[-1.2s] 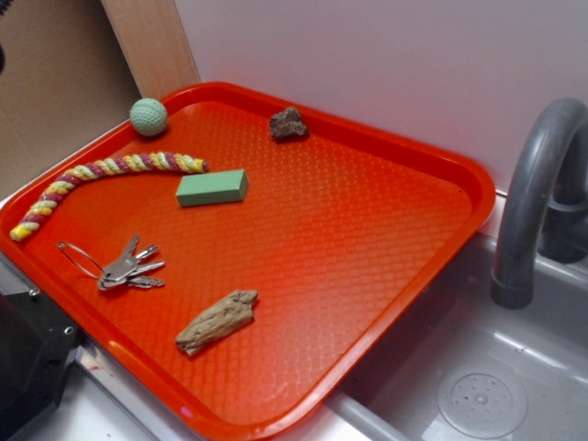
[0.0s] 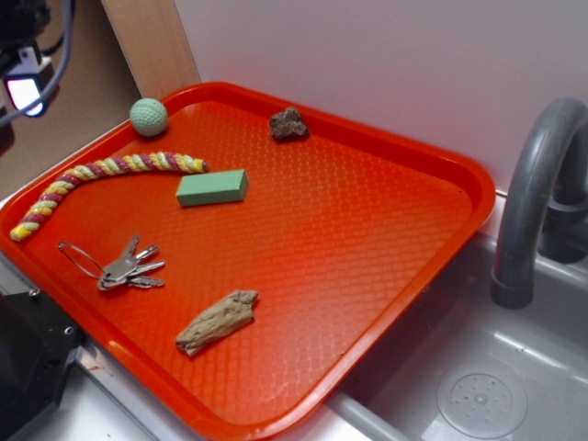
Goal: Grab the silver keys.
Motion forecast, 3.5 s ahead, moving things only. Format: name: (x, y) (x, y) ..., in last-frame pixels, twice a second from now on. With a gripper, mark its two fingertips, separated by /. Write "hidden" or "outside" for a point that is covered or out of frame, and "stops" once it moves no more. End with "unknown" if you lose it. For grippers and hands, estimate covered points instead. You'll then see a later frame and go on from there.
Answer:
silver keys on a ring: (121, 266) (121, 266) (121, 266) (121, 266) (121, 266) (117, 246) (110, 212) (105, 185)
robot's right gripper: (38, 109)/(7, 148) (43, 118)/(2, 159) (52, 140)/(11, 182) (77, 200)/(35, 243) (99, 231)/(57, 276) (101, 254)/(77, 282) (92, 252)/(81, 264) (102, 126)/(100, 135)

